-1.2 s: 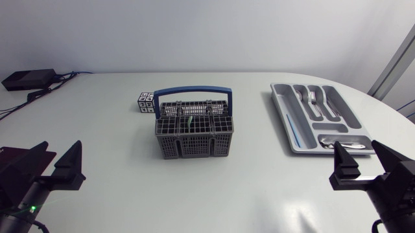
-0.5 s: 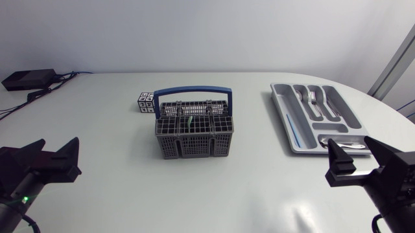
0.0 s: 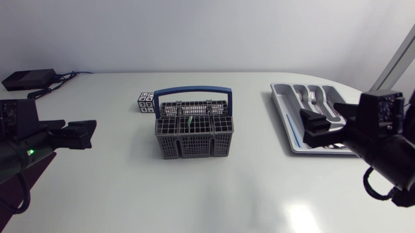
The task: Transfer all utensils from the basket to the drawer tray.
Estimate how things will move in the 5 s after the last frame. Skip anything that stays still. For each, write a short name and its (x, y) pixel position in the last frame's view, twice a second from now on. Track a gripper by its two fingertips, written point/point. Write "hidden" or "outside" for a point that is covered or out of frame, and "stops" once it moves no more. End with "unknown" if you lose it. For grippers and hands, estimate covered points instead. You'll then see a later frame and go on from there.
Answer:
light green plastic utensil: (190, 129) (190, 129) (190, 129) (190, 129) (190, 129) hidden hidden hidden (189, 121) (195, 112) (244, 108)
robot's left gripper: (65, 121)/(99, 122) (107, 127)/(132, 138) (132, 115)/(149, 132) (136, 113)/(153, 132) (138, 112)/(154, 132) (141, 113)/(157, 133) (141, 114)/(157, 134) (141, 113)/(157, 134) (138, 114)/(155, 136) (136, 115)/(153, 138) (135, 123)/(152, 144)
robot's right gripper: (297, 112)/(333, 106) (236, 117)/(265, 110) (203, 117)/(228, 119) (186, 124)/(205, 125) (184, 122)/(194, 123) (188, 125)/(191, 125) (190, 119)/(191, 119) (187, 116)/(187, 116) (184, 110)/(184, 110) (181, 98)/(181, 98) (240, 89)/(241, 89)

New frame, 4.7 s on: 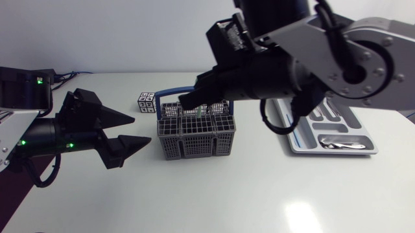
light green plastic utensil: (200, 108) (274, 109) (327, 124) (356, 136) (349, 142) (346, 144) (346, 144) hidden hidden hidden (346, 144)
robot's left gripper: (135, 119)/(152, 141) (136, 125)/(152, 145) (134, 126)/(151, 146) (134, 128)/(151, 148) (136, 129)/(153, 149) (144, 130)/(162, 149) (148, 124)/(168, 143) (146, 120)/(167, 137) (118, 106)/(144, 125) (74, 107)/(110, 124) (46, 119)/(87, 129)
robot's right gripper: (195, 89)/(195, 89) (276, 94)/(277, 94) (343, 115)/(343, 115) (352, 128)/(354, 128) (334, 132)/(362, 123) (296, 126)/(325, 119) (281, 134)/(311, 126) (278, 142)/(307, 133) (286, 138)/(317, 128) (307, 136)/(342, 129) (320, 140)/(358, 136)

